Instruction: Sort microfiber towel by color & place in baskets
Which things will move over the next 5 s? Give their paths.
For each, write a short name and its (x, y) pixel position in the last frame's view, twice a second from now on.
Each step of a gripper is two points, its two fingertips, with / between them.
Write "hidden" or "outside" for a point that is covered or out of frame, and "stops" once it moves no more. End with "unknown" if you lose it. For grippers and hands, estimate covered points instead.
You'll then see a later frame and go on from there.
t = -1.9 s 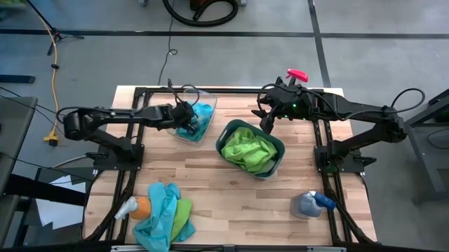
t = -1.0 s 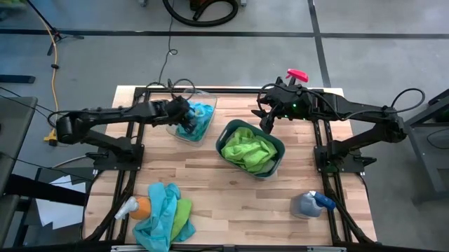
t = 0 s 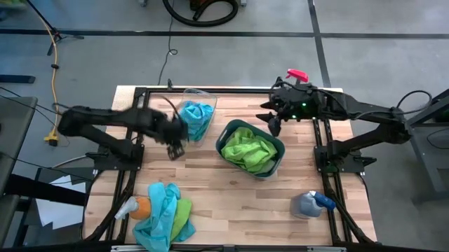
robot's left gripper: (173, 135)/(178, 144) (153, 182)/(158, 192) (153, 189)/(159, 199) (159, 190)/(164, 200) (154, 194)/(158, 202) (155, 197)/(155, 197) (162, 196)/(163, 197) (163, 200)/(169, 208) (164, 206)/(170, 214) (159, 196)/(165, 204) (160, 198)/(166, 206)
robot's right gripper: (256, 115)/(260, 107) (282, 122)/(285, 112) (287, 122)/(289, 112) stops

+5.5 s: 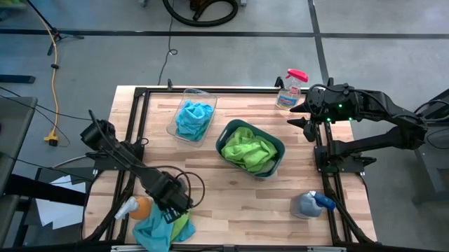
blue microfiber towel: (159, 218) (173, 196) (219, 174) (249, 137) (248, 143) (234, 133) (206, 107) (200, 101) (198, 100) (198, 102) (198, 106)
green microfiber towel: (175, 220) (166, 223) stops
robot's left gripper: (163, 203)/(163, 203) (175, 176)/(175, 176) (212, 168)/(212, 168) (244, 134)/(244, 134) (245, 133)/(245, 133) (242, 127)/(242, 127) (206, 88)/(206, 88) (193, 73)/(193, 73) (191, 74)/(191, 74) (177, 62)/(177, 62) (192, 76)/(192, 76)
robot's right gripper: (287, 121)/(290, 111) (286, 120)/(288, 110) (286, 114)/(290, 104) (281, 104)/(285, 95) (281, 104)/(285, 95) (282, 105)/(285, 96) (277, 111)/(280, 102) (258, 112)/(263, 103) (259, 112)/(264, 103) (267, 113)/(271, 104) (267, 113)/(271, 104)

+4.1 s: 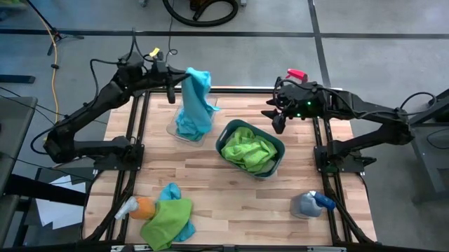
blue microfiber towel: (198, 99) (198, 103) (198, 106) (198, 110) (195, 115) (197, 116) stops
robot's left gripper: (190, 74)/(190, 74) (176, 62)/(176, 62) (195, 81)/(195, 81) (200, 109)/(200, 109) (194, 119)/(194, 119) (197, 127)/(197, 127) (202, 124)/(201, 127) (202, 115)/(201, 123) (196, 100)/(197, 110) (197, 102)/(195, 112) (215, 143)/(214, 154)
robot's right gripper: (261, 112)/(266, 103) (267, 113)/(271, 104) (267, 113)/(271, 104) (267, 113)/(271, 104) (267, 113)/(272, 104) (266, 113)/(271, 105) (266, 113)/(271, 105) (266, 113)/(271, 105) (266, 113)/(271, 104) (267, 110)/(273, 102) (266, 125)/(267, 115)

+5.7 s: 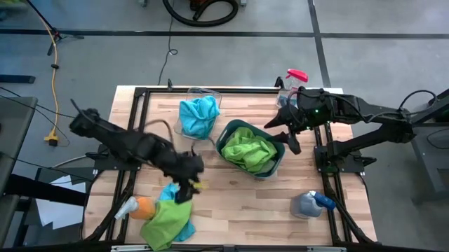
green microfiber towel: (166, 223) (166, 223) (166, 223) (166, 224) (179, 216) (213, 151) (225, 140) (238, 133) (252, 122) (256, 135) (254, 148)
robot's left gripper: (199, 182)/(200, 191) (178, 206)/(174, 217) (174, 209)/(172, 220) (173, 214)/(172, 215) (176, 210)/(176, 210) (203, 147)/(203, 147) (218, 127)/(218, 127) (224, 117)/(224, 117) (255, 100)/(255, 100) (260, 133)/(260, 133) (252, 160)/(252, 160)
robot's right gripper: (266, 139)/(265, 128) (265, 137)/(265, 127) (261, 142)/(260, 131) (260, 143)/(259, 132) (260, 142)/(259, 132) (257, 140)/(256, 129) (260, 138)/(257, 126) (259, 136)/(257, 124) (272, 128)/(269, 115) (283, 125)/(279, 112) (281, 123)/(278, 111)

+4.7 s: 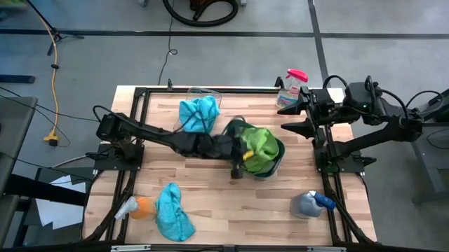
green microfiber towel: (255, 146) (253, 150) (255, 147) (250, 148) (246, 146) (248, 148) stops
robot's left gripper: (257, 152)/(257, 152) (239, 161)/(239, 161) (253, 136)/(253, 136) (244, 143)/(244, 143) (231, 143)/(231, 143) (238, 143)/(239, 146) (238, 136)/(240, 144) (235, 119)/(238, 128) (215, 100)/(218, 112) (188, 91)/(193, 103) (176, 83)/(181, 96)
robot's right gripper: (282, 125)/(279, 113) (281, 124)/(278, 112) (280, 123)/(278, 111) (279, 123)/(278, 111) (279, 126)/(277, 114) (279, 126)/(277, 114) (277, 123)/(278, 112) (273, 137)/(277, 128) (256, 136)/(261, 129) (254, 131)/(255, 131) (250, 143)/(250, 143)

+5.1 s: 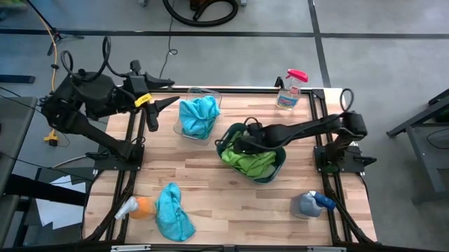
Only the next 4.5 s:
robot's left gripper: (175, 83)/(180, 96) (174, 83)/(178, 96) (173, 82)/(178, 95) (173, 82)/(178, 95) (177, 115)/(179, 127) (188, 162)/(184, 173) (180, 192)/(175, 202) (176, 203)/(172, 215) (174, 202)/(172, 214) (178, 204)/(178, 206)
robot's right gripper: (249, 145)/(249, 145) (242, 153)/(242, 153) (243, 147)/(243, 147) (245, 124)/(245, 124) (234, 127)/(234, 127) (242, 127)/(242, 127) (250, 131)/(250, 131) stops

